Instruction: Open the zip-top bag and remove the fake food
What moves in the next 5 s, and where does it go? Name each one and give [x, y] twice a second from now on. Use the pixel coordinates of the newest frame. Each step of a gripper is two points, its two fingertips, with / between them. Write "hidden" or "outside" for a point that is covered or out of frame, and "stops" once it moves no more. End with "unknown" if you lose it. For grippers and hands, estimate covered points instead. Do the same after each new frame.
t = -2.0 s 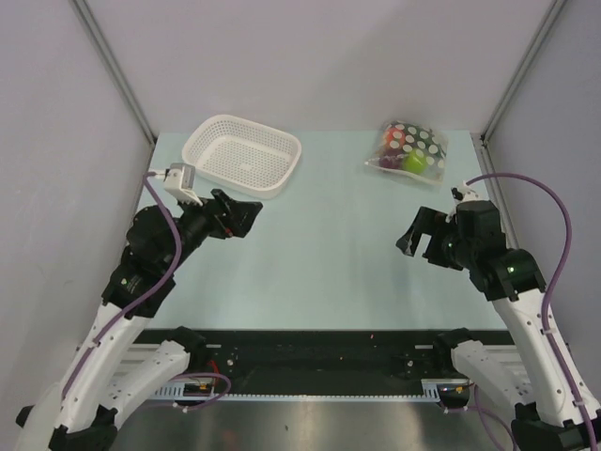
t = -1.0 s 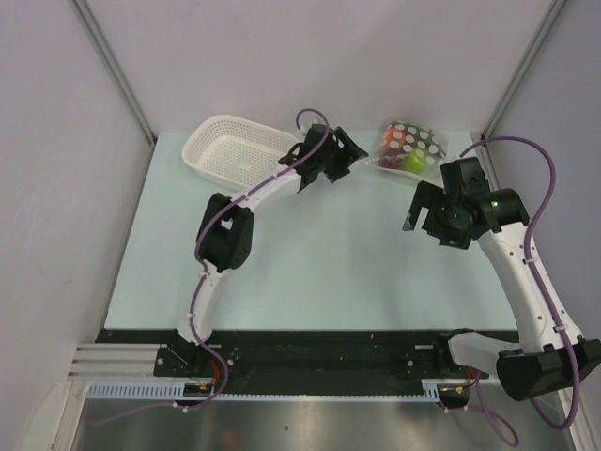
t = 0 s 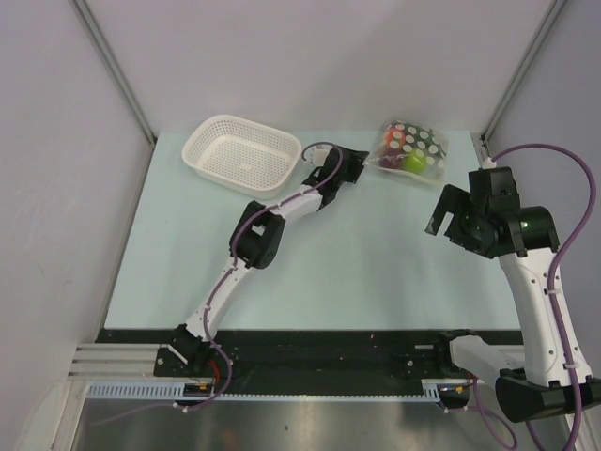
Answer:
clear polka-dot zip-top bag: [409, 151] [403, 166] [397, 180] [391, 199] [388, 215] [385, 220] [384, 220] [382, 219] [379, 221] [379, 228] [380, 230]
purple fake onion: [390, 160] [389, 175] [388, 190] [389, 213] [387, 230] [386, 236] [383, 235] [380, 234] [378, 235] [381, 242] [381, 243]
green fake apple: [414, 162] [413, 177] [411, 193] [411, 208] [409, 227] [406, 233] [405, 231] [404, 227] [402, 226] [404, 236] [404, 232]
orange-red fake peach: [393, 139] [386, 155] [379, 171] [374, 191] [370, 207] [369, 212] [368, 214] [365, 215] [361, 217] [361, 223] [361, 227]
dark green fake cucumber: [420, 141] [412, 155] [403, 170] [396, 187] [393, 202] [390, 207] [389, 208] [387, 208] [383, 209] [382, 215] [384, 218]
robot's left gripper: [363, 166]/[367, 154] [370, 164]/[370, 164] [370, 178]/[370, 178] [378, 211]/[378, 211] [374, 232]/[375, 231] [373, 240]/[375, 238] [358, 251]/[368, 241] [369, 242]/[369, 242] [367, 243]/[367, 243] [378, 250]/[378, 250] [373, 255]/[373, 255]
robot's right gripper: [431, 230]/[468, 245] [433, 229]/[470, 245] [405, 215]/[437, 230] [398, 227]/[421, 251] [395, 225]/[414, 248] [389, 236]/[401, 249] [396, 236]/[396, 236] [395, 236]/[395, 236] [389, 216]/[399, 222] [380, 238]/[395, 257] [386, 253]/[388, 255]

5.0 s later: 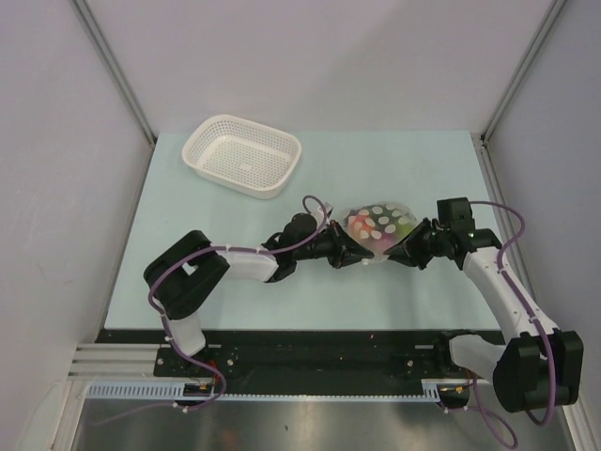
purple fake onion: [381, 243] [381, 243] [380, 243] [380, 241] [380, 241] [380, 241] [380, 241] [380, 241] [379, 241] [374, 238] [369, 238]
robot's left gripper: [373, 255]/[373, 255] [370, 262]/[373, 256] [373, 258]/[373, 258] [376, 251]/[376, 251] [376, 251]/[376, 251] [375, 253]/[375, 253] [375, 253]/[375, 253] [373, 256]/[373, 256] [368, 258]/[368, 258] [349, 238]/[349, 238] [338, 229]/[338, 229]
robot's right gripper: [386, 252]/[388, 255] [387, 254]/[387, 254] [390, 251]/[392, 254] [372, 259]/[376, 266] [371, 255]/[374, 262] [372, 254]/[375, 261] [373, 258]/[374, 261] [385, 257]/[385, 257] [401, 256]/[401, 256] [440, 240]/[440, 240] [460, 247]/[461, 248]

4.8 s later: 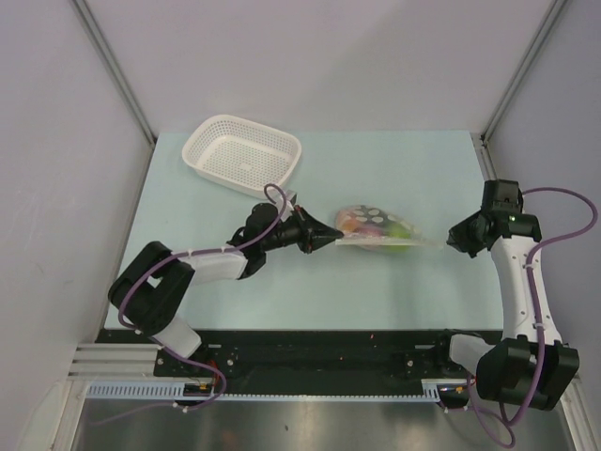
clear polka-dot zip-top bag: [381, 229] [377, 232] [374, 230] [372, 230] [371, 230] [371, 230] [370, 231] [368, 235] [360, 238] [355, 240] [355, 238]
purple fake onion: [372, 237] [365, 239] [363, 238] [362, 238] [361, 238] [360, 239] [358, 240] [354, 244] [343, 239] [336, 236] [339, 236]
green fake apple: [398, 238] [392, 244] [389, 244] hidden hidden hidden [382, 247] [380, 246] [367, 252] [358, 256] [360, 255]
robot's left gripper: [342, 232]/[342, 232] [342, 227]/[342, 227] [338, 220]/[338, 220] [333, 228]/[333, 228] [334, 223]/[334, 223] [334, 222]/[334, 222] [333, 218]/[339, 213] [313, 196]/[322, 196] [305, 259]/[314, 258] [322, 252]/[329, 248] [323, 237]/[332, 232]
robot's right gripper: [451, 242]/[451, 242] [428, 227]/[447, 238] [377, 239]/[402, 235] [382, 241]/[406, 234] [377, 246]/[399, 236] [384, 240]/[400, 233] [392, 233]/[392, 233] [384, 235]/[384, 235] [349, 239]/[349, 239] [347, 235]/[347, 235] [352, 232]/[352, 232]

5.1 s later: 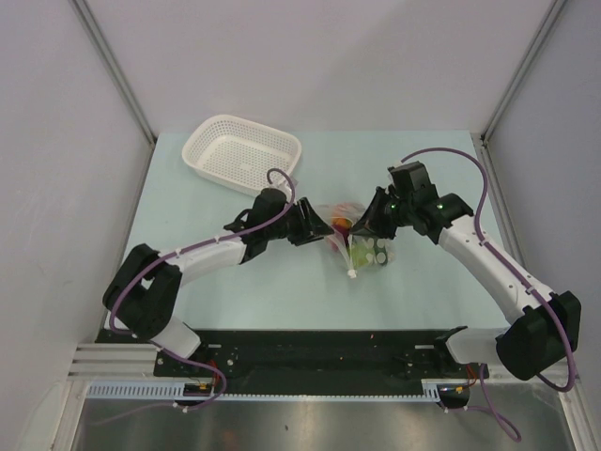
clear polka-dot zip-top bag: [355, 238] [356, 237] [357, 234] [369, 233] [371, 239] [369, 247] [366, 251] [366, 252] [366, 252] [366, 258] [367, 260]
purple fake onion: [339, 236] [340, 235] [341, 234] [355, 229] [359, 234] [359, 240] [353, 245] [351, 247] [350, 248] [347, 252] [346, 252]
green fake apple: [360, 255] [360, 254] [359, 253] [370, 251] [367, 259] [362, 269] [361, 271] [362, 271] [361, 271] stops
orange-red fake peach: [344, 220] [344, 220] [346, 216] [357, 211] [364, 220] [369, 232] [367, 234] [366, 234] [367, 234] [373, 233] [373, 234]
dark green fake cucumber: hidden hidden [363, 233] [377, 226] [381, 240] [383, 259] [379, 265] [378, 265] [379, 265] stops
robot's left gripper: [323, 235]/[332, 231] [317, 234]/[328, 228] [327, 226]/[327, 226] [339, 228]/[339, 228] [386, 213]/[386, 213] [349, 227]/[352, 227] [330, 245]/[352, 243] [354, 238]/[354, 238] [349, 239]/[355, 239] [339, 247]/[358, 247] [333, 251]/[358, 252]
robot's right gripper: [352, 231]/[352, 231] [355, 229]/[355, 229] [360, 229]/[360, 229] [394, 230]/[394, 230] [426, 231]/[426, 231] [388, 249]/[388, 249] [364, 244]/[364, 244] [359, 245]/[359, 245] [360, 245]/[360, 245] [361, 251]/[361, 251] [365, 253]/[365, 253]

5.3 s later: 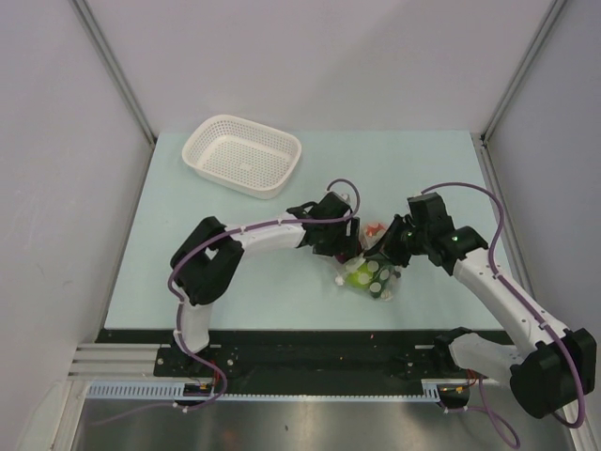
clear polka-dot zip-top bag: [367, 260] [366, 260] [369, 255] [371, 251] [372, 250] [374, 248] [375, 249] [376, 248] [376, 250] [378, 254] [381, 261]
purple fake onion: [346, 252] [351, 245] [354, 233] [321, 213] [271, 155] [264, 166] [266, 178] hidden [249, 177] stops
green fake apple: [360, 275] [362, 274] [361, 271] [364, 271] [370, 271] [371, 271] [371, 270] [373, 270] [374, 270] [375, 272] [376, 278]
dark green fake cucumber: [381, 270] [382, 270] [385, 269] [388, 268] [391, 266] [394, 264] [395, 265] stops
robot's left gripper: [334, 254]/[357, 255] [342, 250]/[351, 251] [343, 244]/[356, 246] [308, 224]/[321, 225] [264, 163]/[275, 156] [257, 176]/[268, 169] [251, 181]/[272, 170] [314, 209]/[321, 208] [363, 245]/[364, 245] [368, 259]/[374, 258] [362, 272]/[384, 274]
robot's right gripper: [366, 256]/[366, 256] [373, 257]/[373, 257] [383, 250]/[383, 250] [388, 248]/[388, 248] [395, 246]/[395, 246] [394, 237]/[394, 237] [396, 241]/[396, 241] [390, 235]/[390, 235] [383, 239]/[383, 239] [384, 240]/[384, 240] [387, 248]/[387, 248]

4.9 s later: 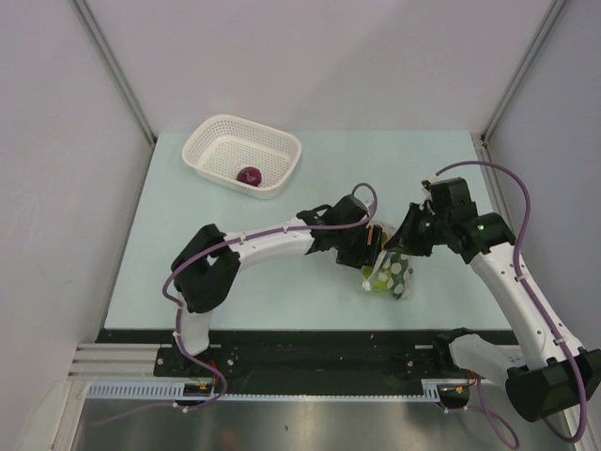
clear polka-dot zip-top bag: [380, 260] [382, 263] [384, 264] [383, 261] [371, 258] [375, 257] [386, 261] [395, 257] [402, 258] [418, 273] [413, 270]
green fake apple: [376, 277] [379, 283] [378, 281] [376, 270] [372, 262] [388, 247] [409, 237] [392, 192] [292, 147] [266, 169] [269, 173]
orange-red fake peach: [378, 239] [385, 240] [391, 240] [385, 241] [366, 238] [361, 240] [371, 244] [380, 245] [386, 250] [404, 266] [403, 264]
dark green fake cucumber: [397, 268] [399, 270] [401, 271] [397, 263] [380, 252] [377, 261] [391, 264] [401, 263] [409, 264] [430, 268] [427, 268]
robot's left gripper: [363, 268]/[383, 269] [364, 277]/[388, 280] [375, 280]/[388, 281] [364, 266]/[382, 270] [357, 255]/[374, 262] [376, 243]/[393, 249] [406, 235]/[415, 246] [381, 187]/[390, 193] [269, 146]/[285, 137] [257, 176]/[271, 166] [254, 180]/[274, 166]
robot's right gripper: [387, 247]/[387, 247] [389, 254]/[389, 254] [394, 258]/[394, 258] [401, 256]/[401, 256] [404, 253]/[404, 253] [406, 248]/[406, 248] [430, 247]/[430, 247] [437, 250]/[437, 250] [443, 249]/[443, 249] [454, 248]/[454, 248] [452, 249]/[452, 249]

